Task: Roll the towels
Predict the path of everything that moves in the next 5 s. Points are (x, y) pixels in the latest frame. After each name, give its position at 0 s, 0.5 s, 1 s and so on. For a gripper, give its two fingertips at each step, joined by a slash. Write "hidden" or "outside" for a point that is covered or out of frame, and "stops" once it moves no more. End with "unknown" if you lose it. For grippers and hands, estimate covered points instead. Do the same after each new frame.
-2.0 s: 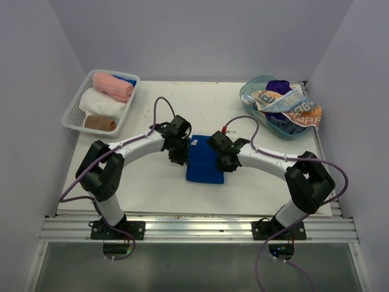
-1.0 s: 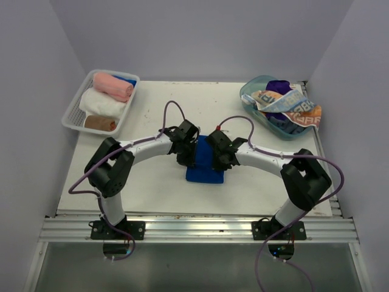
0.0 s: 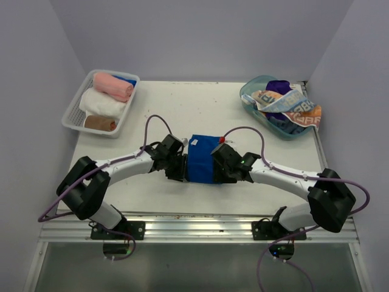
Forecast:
robot's left gripper: (183, 180)/(189, 180) (187, 182)/(187, 182) (187, 181)/(187, 181) (187, 180)/(187, 180) (187, 178)/(187, 178) (186, 175)/(186, 175) (185, 171)/(185, 171) (183, 171)/(183, 171) (172, 168)/(184, 166) (172, 175)/(186, 170) (177, 174)/(187, 169)
robot's right gripper: (213, 180)/(223, 180) (216, 182)/(222, 182) (216, 180)/(225, 180) (218, 183)/(220, 183) (218, 182)/(222, 182) (219, 175)/(225, 174) (202, 183)/(210, 176) (203, 177)/(205, 176) (199, 179)/(199, 179) (196, 181)/(196, 181) (194, 182)/(194, 182)

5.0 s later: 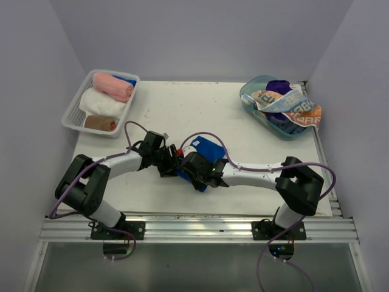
blue towel: (201, 163) (200, 163) (199, 162) (195, 163) (193, 164) (190, 167) (190, 169) (191, 169) (192, 167) stops
robot's left gripper: (177, 174)/(186, 169) (183, 169)/(183, 169) (181, 169)/(181, 169) (177, 170)/(177, 170) (166, 165)/(173, 161) (164, 158)/(169, 155) (177, 159)/(180, 157) (179, 162)/(181, 161) (180, 163)/(181, 162) (183, 163)/(184, 163) (183, 164)/(184, 164)
robot's right gripper: (194, 182)/(194, 182) (192, 183)/(199, 177) (191, 184)/(197, 177) (191, 180)/(191, 180) (185, 178)/(185, 178) (181, 178)/(181, 178) (183, 180)/(183, 180) (184, 180)/(184, 180) (185, 179)/(185, 179) (188, 165)/(199, 165) (179, 186)/(187, 177)

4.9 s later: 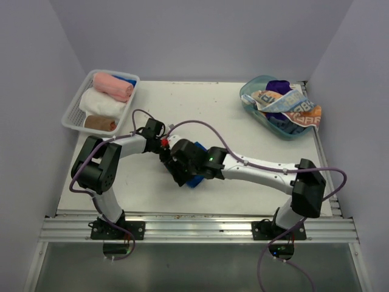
blue towel: (192, 165) (192, 165) (194, 165) (191, 168) (190, 171) (192, 173) (194, 174) (194, 173) (194, 173) (192, 172) (176, 173)
robot's left gripper: (183, 164)/(184, 164) (183, 164)/(184, 163) (181, 163)/(184, 162) (168, 154)/(175, 150) (166, 162)/(176, 157) (173, 167)/(180, 164) (176, 166)/(180, 165) (177, 166)/(180, 164) (177, 166)/(180, 164) (175, 165)/(179, 163) (157, 159)/(169, 154)
robot's right gripper: (176, 179)/(185, 170) (183, 182)/(191, 172) (190, 176)/(190, 176) (187, 182)/(188, 181) (185, 181)/(187, 180) (184, 182)/(185, 182) (185, 180)/(196, 176) (178, 177)/(189, 168) (182, 186)/(192, 176) (187, 183)/(188, 182) (169, 182)/(172, 180)

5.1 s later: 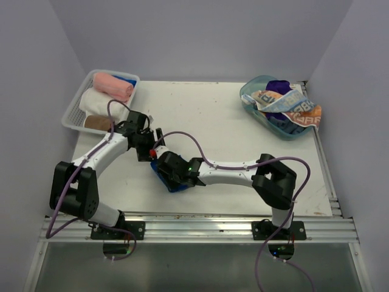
blue towel: (172, 173) (170, 178) (173, 176) (179, 174) (181, 175) stops
robot's left gripper: (155, 160)/(169, 155) (152, 167)/(168, 161) (156, 162)/(167, 157) (159, 155)/(173, 149) (158, 167)/(173, 159) (164, 171)/(176, 166) (166, 171)/(174, 167) (166, 170)/(174, 167) (166, 170)/(174, 166) (162, 163)/(175, 158) (160, 166)/(175, 160)
robot's right gripper: (168, 183)/(170, 181) (166, 189)/(169, 187) (172, 186)/(175, 183) (180, 185)/(182, 183) (181, 186)/(183, 184) (181, 186)/(183, 184) (183, 182)/(194, 174) (178, 183)/(187, 173) (180, 189)/(188, 178) (185, 180)/(186, 179) (180, 182)/(182, 181)

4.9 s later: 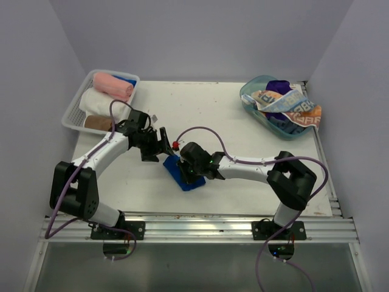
robot's left gripper: (159, 160)/(174, 155) (163, 169)/(178, 164) (167, 172)/(175, 170) (167, 169)/(174, 166) (167, 169)/(174, 167) (163, 168)/(177, 163) (164, 165)/(179, 160) (172, 167)/(184, 163) (179, 167)/(181, 167) stops
robot's right gripper: (182, 181)/(184, 180) (179, 183)/(181, 182) (178, 183)/(184, 181) (177, 175)/(189, 168) (173, 189)/(183, 178) (181, 184)/(182, 183) (184, 183)/(185, 183) (181, 184)/(181, 184) (175, 182)/(187, 180) (199, 170)/(206, 169) (193, 172)/(201, 170)

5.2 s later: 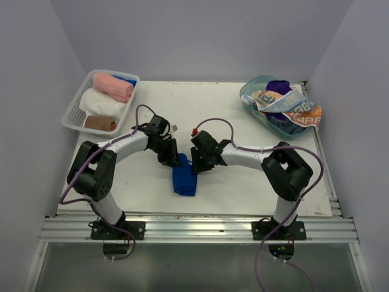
robot's left gripper: (179, 167)/(181, 167) (182, 169)/(183, 168) (182, 171)/(184, 170) (181, 171)/(183, 170) (180, 171)/(183, 170) (173, 166)/(186, 162) (176, 173)/(188, 168) (183, 174)/(187, 172) (182, 171)/(185, 169) (181, 171)/(185, 169) (177, 172)/(188, 167)
robot's right gripper: (194, 172)/(197, 171) (197, 163)/(197, 163) (195, 161)/(205, 159) (174, 179)/(189, 169) (183, 181)/(185, 180) (193, 178)/(194, 178) (186, 179)/(187, 179) (183, 180)/(188, 180) (176, 177)/(192, 170) (177, 186)/(188, 177) (190, 179)/(190, 179)

